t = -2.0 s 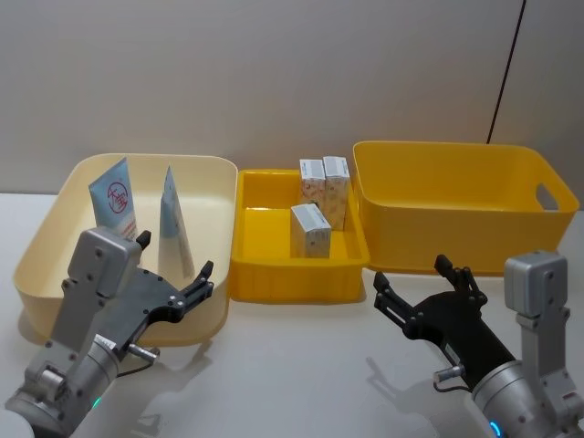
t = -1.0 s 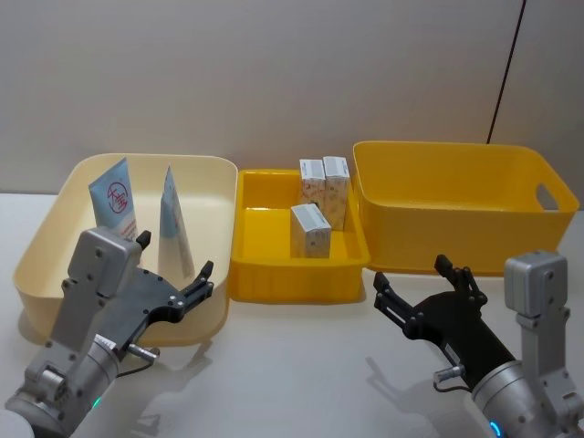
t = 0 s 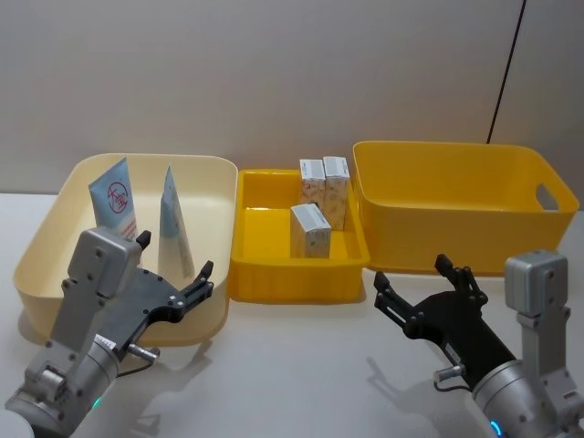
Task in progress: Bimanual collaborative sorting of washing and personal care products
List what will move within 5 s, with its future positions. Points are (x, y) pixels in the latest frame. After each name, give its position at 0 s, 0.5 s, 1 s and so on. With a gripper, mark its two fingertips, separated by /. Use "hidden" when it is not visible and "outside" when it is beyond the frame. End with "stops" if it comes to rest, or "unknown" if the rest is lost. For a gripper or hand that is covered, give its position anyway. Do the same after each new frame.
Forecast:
small white patterned carton: (310, 233) (310, 233) (310, 233) (310, 233) (310, 233) (310, 233) (310, 233) (311, 232) (311, 231) (321, 195) (333, 151)
robot's right gripper: (381, 277)/(440, 260) (393, 237)/(453, 224) (378, 206)/(437, 197) (332, 232)/(388, 221) (305, 220)/(361, 207) (284, 219)/(340, 208) (282, 217)/(337, 208) (286, 214)/(335, 207) (299, 212)/(323, 209) (299, 209)/(323, 206) (297, 166)/(322, 163)

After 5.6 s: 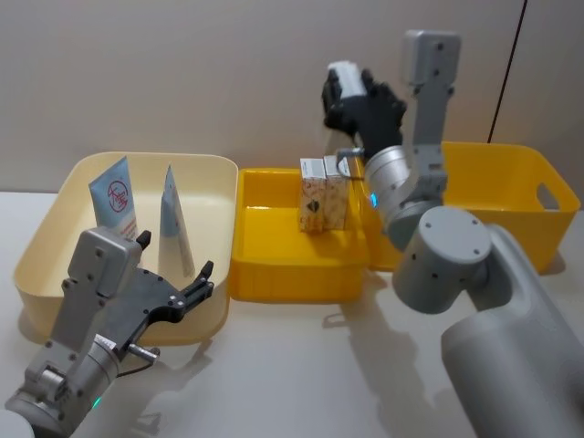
small white patterned carton: (348, 98) (422, 55) (501, 43) (532, 47) (498, 62) hidden hidden hidden hidden hidden hidden
robot's left gripper: (148, 229)/(208, 259) (148, 229)/(208, 259) (148, 229)/(208, 259) (148, 229)/(208, 259) (148, 229)/(208, 259) (148, 229)/(208, 259) (148, 229)/(208, 259) (148, 229)/(208, 259) (148, 220)/(206, 252) (152, 201)/(206, 235) (149, 194)/(201, 225)
robot's right gripper: (338, 73)/(365, 73) (418, 20)/(448, 21) (504, 8)/(536, 10) (553, 9)/outside (501, 28)/(532, 28) (446, 62)/(474, 61) (423, 84)/(455, 81) (407, 91)/(464, 85) stops

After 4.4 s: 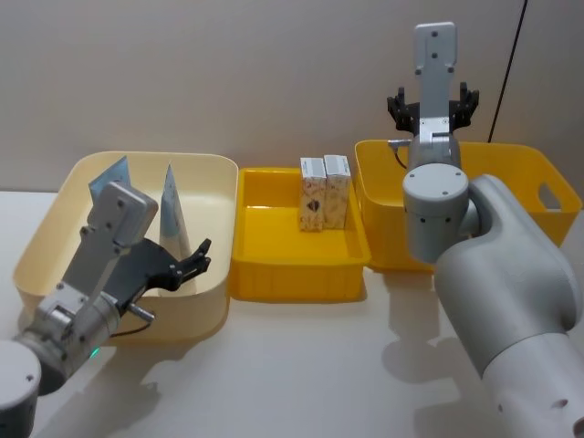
blue and white tube: (175, 235) (175, 235) (175, 235) (171, 234) (167, 228) (168, 206) (169, 184) (178, 136) (194, 71) (202, 56) (207, 59)
robot's left gripper: (151, 203)/(206, 237) (151, 194)/(203, 226) (149, 192)/(196, 219) (160, 198)/(183, 211) (163, 201)/(177, 209) (163, 200)/(178, 208) (167, 168)/(182, 176) (173, 83)/(189, 93) (190, 21)/(207, 31) (199, 12)/(215, 22) (205, 17)/(220, 27)
robot's right gripper: (405, 93)/(463, 87) (405, 93)/(463, 87) (405, 94)/(463, 88) (405, 94)/(463, 88) (405, 94)/(463, 88) (405, 94)/(463, 88) (405, 94)/(463, 88) (405, 94)/(463, 88) (394, 93)/(452, 85) (367, 96)/(424, 83) (347, 99)/(402, 83)

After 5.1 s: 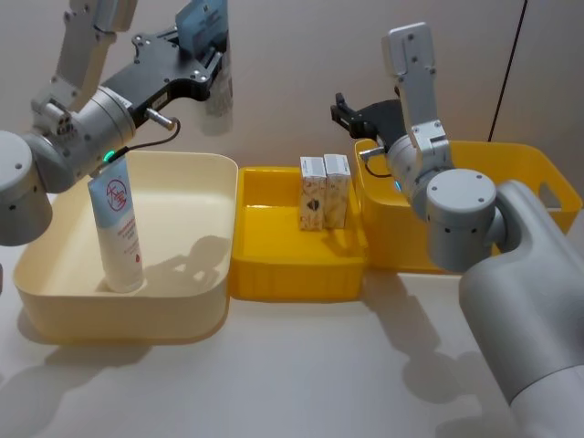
blue and white tube: (208, 61) (214, 70) (201, 87) (165, 111) (166, 109) (204, 93) (227, 88) (236, 86) stops
robot's left gripper: (206, 21)/(221, 31) (211, 29)/(226, 39) (196, 48)/(211, 57) (161, 73)/(177, 81) (163, 70)/(179, 79) (205, 53)/(219, 63) (229, 51)/(242, 62) (238, 52)/(251, 62) stops
robot's right gripper: (342, 99)/(397, 84) (315, 112)/(368, 92) (294, 137)/(341, 111) (270, 145)/(314, 116) (239, 159)/(279, 127) (227, 170)/(265, 137) (223, 143)/(264, 112) (215, 137)/(258, 106) (208, 133)/(252, 101) (212, 125)/(243, 103) (214, 122)/(240, 103)

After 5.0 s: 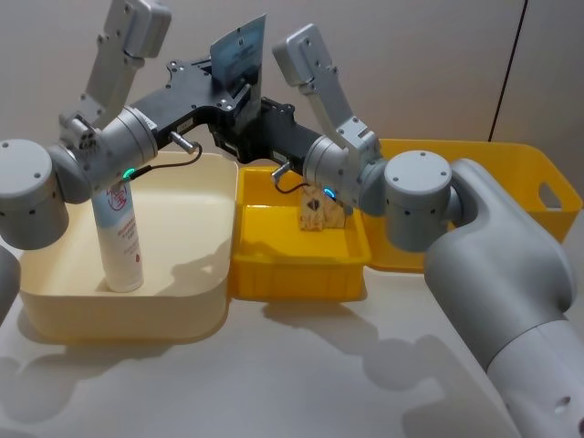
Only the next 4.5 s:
blue and white tube: (238, 86) (238, 86) (238, 86) (273, 77) (335, 60) (390, 41) (431, 47) (453, 114) (450, 162) (467, 202)
robot's left gripper: (240, 52)/(253, 63) (240, 52)/(253, 63) (233, 44)/(265, 69) (223, 38)/(272, 77) stops
robot's right gripper: (214, 122)/(240, 103) (214, 121)/(239, 104) (215, 122)/(239, 104) (241, 112)/(267, 95) (310, 93)/(337, 78) (365, 71)/(394, 60) (413, 64)/(445, 57) (437, 71)/(494, 64) (447, 74)/(506, 68) (451, 75)/(509, 70)

